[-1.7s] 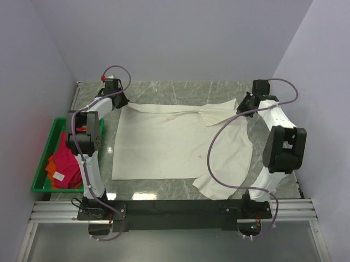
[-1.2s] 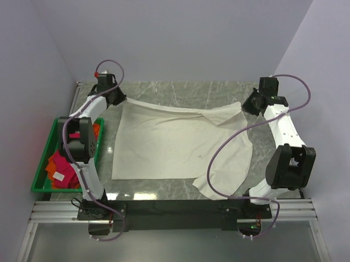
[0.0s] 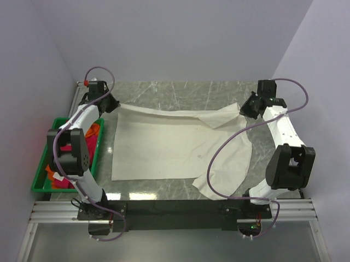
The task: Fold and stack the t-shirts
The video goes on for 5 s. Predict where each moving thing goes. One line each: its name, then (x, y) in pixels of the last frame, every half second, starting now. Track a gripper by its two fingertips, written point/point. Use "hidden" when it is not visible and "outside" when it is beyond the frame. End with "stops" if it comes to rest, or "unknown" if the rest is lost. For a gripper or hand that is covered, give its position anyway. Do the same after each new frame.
robot's left gripper: (119, 104)/(119, 104) (120, 113)/(120, 113) (121, 121)/(121, 121) (115, 127)/(125, 118) (108, 114)/(123, 105) (120, 111)/(133, 103) (126, 115)/(137, 108) stops
robot's right gripper: (241, 113)/(241, 113) (239, 120)/(239, 120) (238, 122)/(238, 122) (233, 124)/(237, 127) (231, 115)/(237, 118) (237, 103)/(242, 107) (234, 101)/(238, 105) (233, 112)/(236, 116) (235, 114)/(235, 114) (236, 124)/(236, 124) (236, 122)/(240, 127)

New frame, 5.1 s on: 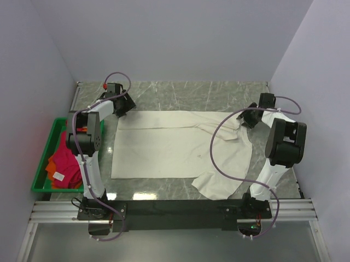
robot's left gripper: (126, 114)/(136, 107) (126, 114)/(136, 107) (126, 114)/(135, 108) (126, 114)/(136, 107) (119, 103)/(133, 94) (107, 127)/(124, 121) (104, 129)/(121, 122) stops
robot's right gripper: (238, 119)/(242, 124) (241, 107)/(245, 112) (243, 113)/(243, 113) (244, 111)/(246, 114) (232, 99)/(238, 102) (213, 128)/(219, 127) (218, 134)/(223, 132) (220, 131)/(220, 131) (215, 121)/(215, 121) (213, 130)/(217, 128) (212, 130)/(215, 129)

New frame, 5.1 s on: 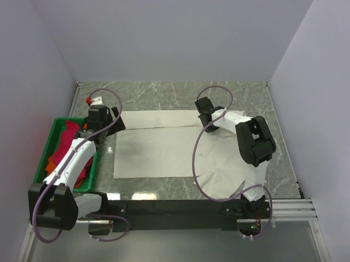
robot's right gripper: (213, 130)/(214, 130) (215, 128)/(215, 128) (212, 114)/(212, 114) (218, 110)/(222, 110) (213, 117)/(218, 119) (214, 119)/(219, 121) (212, 116)/(216, 118) (214, 117)/(214, 117) (211, 123)/(211, 123) (199, 135)/(201, 136) (224, 123)/(228, 127)

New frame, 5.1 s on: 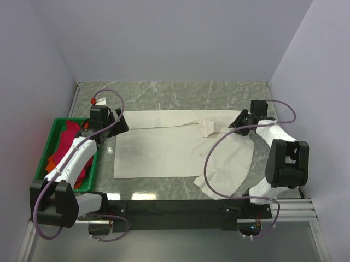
robot's right gripper: (229, 127)/(233, 131) (229, 130)/(232, 134) (228, 130)/(230, 133) (229, 131)/(230, 132) (229, 129)/(230, 130) (229, 130)/(230, 131) (228, 130)/(230, 131) (228, 131)/(228, 131) (223, 129)/(223, 129) (213, 140)/(213, 140) (202, 128)/(206, 129)

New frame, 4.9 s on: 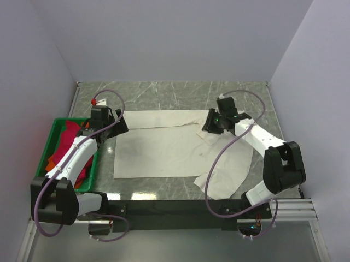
robot's left gripper: (110, 133)/(127, 127) (110, 133)/(127, 127) (110, 133)/(127, 127) (110, 133)/(127, 127) (110, 133)/(127, 127) (110, 133)/(127, 127) (123, 133)/(139, 129) (166, 126)/(179, 124) (181, 126)/(191, 125) stops
robot's right gripper: (203, 130)/(207, 131) (195, 121)/(198, 121) (198, 126)/(201, 126) (200, 126)/(200, 126) (194, 120)/(194, 120) (192, 127)/(196, 128) (210, 135)/(215, 137) (210, 138)/(214, 141) (210, 141)/(214, 144) stops

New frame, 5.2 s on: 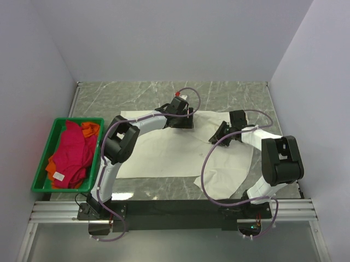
robot's left gripper: (182, 127)/(193, 127) (182, 127)/(193, 127) (183, 128)/(192, 128) (188, 129)/(188, 129) (194, 131)/(194, 131) (199, 141)/(199, 141) (191, 142)/(203, 138) (143, 112)/(152, 107) (138, 121)/(146, 118) (138, 120)/(143, 118) (137, 120)/(143, 118)
robot's right gripper: (210, 141)/(212, 142) (209, 142)/(211, 143) (210, 142)/(210, 142) (214, 139)/(214, 139) (222, 138)/(222, 138) (229, 141)/(229, 141) (227, 141)/(232, 145) (240, 115)/(244, 119) (242, 117)/(245, 120) (242, 114)/(242, 114) (247, 111)/(247, 111)

